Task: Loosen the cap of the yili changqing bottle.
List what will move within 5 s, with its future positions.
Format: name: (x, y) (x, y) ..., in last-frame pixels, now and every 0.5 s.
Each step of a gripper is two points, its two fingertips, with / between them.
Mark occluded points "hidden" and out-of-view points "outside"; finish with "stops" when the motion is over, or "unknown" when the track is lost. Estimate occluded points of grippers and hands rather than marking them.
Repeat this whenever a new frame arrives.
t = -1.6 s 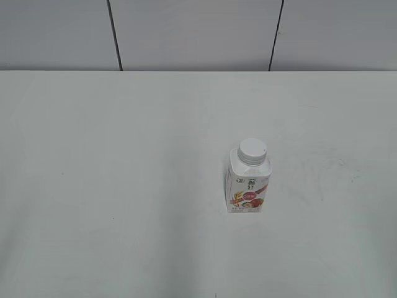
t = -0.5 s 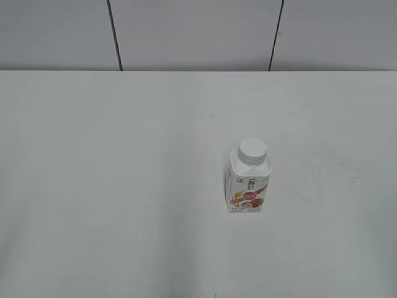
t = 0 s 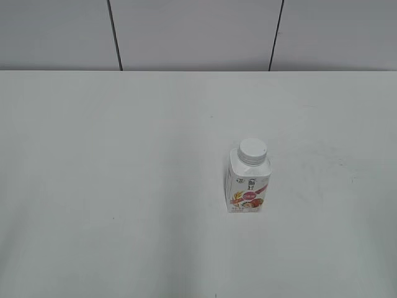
robot's left gripper: outside outside outside outside outside outside outside/(31, 95) (97, 108)/(114, 124) (145, 150)/(149, 175) (198, 148)/(201, 177) (226, 154)/(230, 182)

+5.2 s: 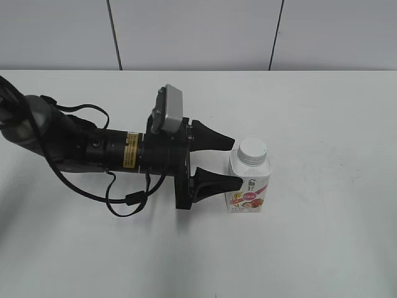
robot's left gripper: (237, 152)/(241, 181) (245, 160)/(251, 188) (245, 161)/(250, 183) stops
robot's right gripper: outside outside outside outside outside (349, 138)/(381, 138) (259, 124)/(289, 123) (240, 143)/(272, 142) (238, 154)/(269, 153) (239, 156)/(264, 155) (253, 164)/(255, 147)

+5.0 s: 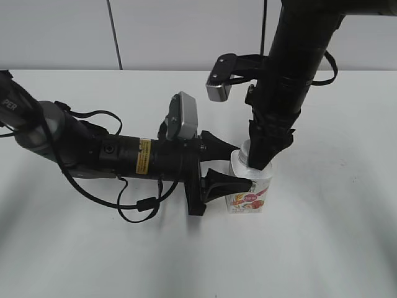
white bottle cap: (254, 153) (254, 145) (254, 135) (257, 116) (278, 103) (336, 95) (350, 127) (332, 153) (327, 157) (321, 164) (321, 164)
robot's left gripper: (245, 162)/(250, 183) (245, 162)/(250, 184) (246, 162)/(250, 184) (246, 162)/(250, 184) (246, 162)/(250, 184) (246, 162)/(250, 184) (246, 162)/(250, 184) (246, 162)/(250, 184) (246, 162)/(250, 184) (246, 162)/(250, 184) (237, 148)/(242, 178)
robot's right gripper: (254, 164)/(254, 146) (257, 162)/(248, 144) (261, 150)/(251, 131) (246, 120)/(261, 108) (252, 114)/(276, 111) (325, 97)/(351, 94) (337, 132)/(362, 130) (320, 157)/(342, 155) (315, 160)/(339, 158) (309, 160)/(341, 158) (310, 159)/(342, 157)

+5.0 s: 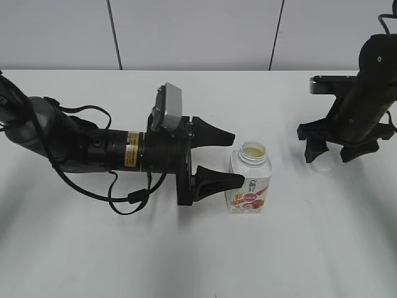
robot's left gripper: (238, 148)/(243, 178) (213, 145)/(212, 175) (153, 99)/(164, 126) (57, 78)/(85, 100) (16, 84)/(49, 99) outside/(22, 93) outside/(11, 96) outside outside outside outside
robot's right gripper: (310, 160)/(342, 159) (315, 131)/(348, 131) (317, 112)/(351, 111) (328, 63)/(364, 59) (349, 36)/(386, 29) (371, 47)/outside outside outside outside outside outside

